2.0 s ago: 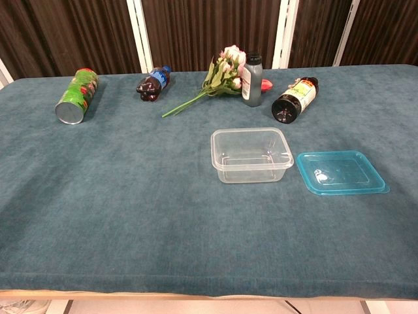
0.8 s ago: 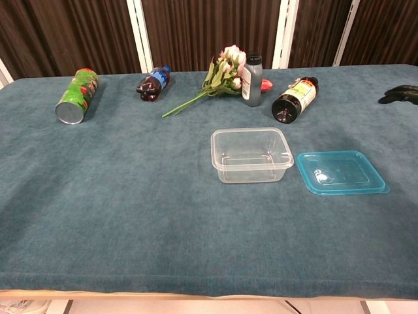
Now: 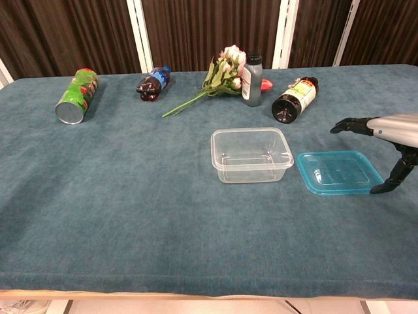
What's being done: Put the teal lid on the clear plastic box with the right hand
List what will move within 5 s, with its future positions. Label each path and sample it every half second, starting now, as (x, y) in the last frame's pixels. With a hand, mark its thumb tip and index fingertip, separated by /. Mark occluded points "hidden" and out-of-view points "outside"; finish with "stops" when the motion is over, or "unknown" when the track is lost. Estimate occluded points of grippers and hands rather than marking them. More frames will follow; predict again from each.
teal plastic lid: (341, 173) (341, 173) (341, 173) (341, 173) (348, 171) (372, 137) (322, 113) (271, 119) (252, 131) (247, 136) (245, 142)
right robot hand: (370, 192)/(330, 132) (366, 198)/(328, 140) (363, 200)/(328, 144) (362, 199)/(327, 143) (372, 198)/(338, 147) (397, 171)/(362, 109) (342, 148)/(318, 86) (289, 152)/(270, 95) (270, 162)/(252, 106) (264, 167)/(246, 112) (263, 172)/(244, 118)

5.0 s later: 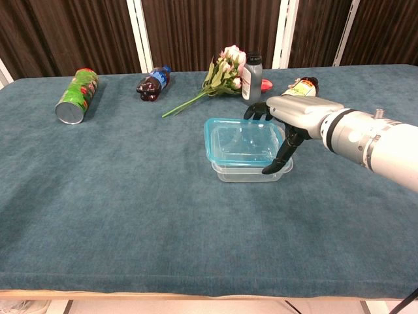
right robot hand: (263, 172)/(244, 118) (263, 171)/(244, 111) (264, 169)/(245, 110) (266, 164)/(245, 104) (252, 153)/(234, 102) (239, 152)/(226, 111) (245, 157)/(233, 120) (243, 155)/(233, 126) (246, 156)/(236, 128) (253, 152)/(242, 127) (255, 144)/(241, 129)

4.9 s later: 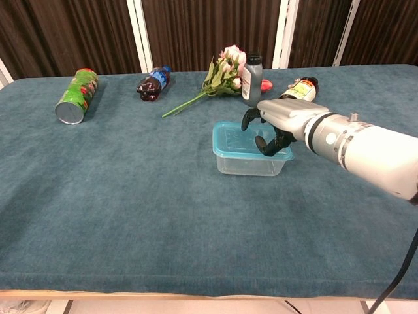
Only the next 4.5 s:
teal plastic lid: (251, 141) (248, 148) (248, 146) (248, 146) (248, 146) (251, 144) (256, 141) (261, 138) (263, 142) (264, 144)
clear plastic box: (251, 149) (248, 154) (248, 154) (248, 154) (248, 154) (250, 152) (255, 149) (260, 146) (262, 149) (263, 151)
right robot hand: (257, 138)/(243, 130) (244, 162)/(232, 127) (225, 160)/(214, 120) (211, 161)/(200, 120) (206, 161)/(197, 121) (208, 157)/(200, 125) (213, 152)/(205, 128) (218, 149)/(210, 129) (220, 157)/(210, 124) (260, 139)/(241, 82)

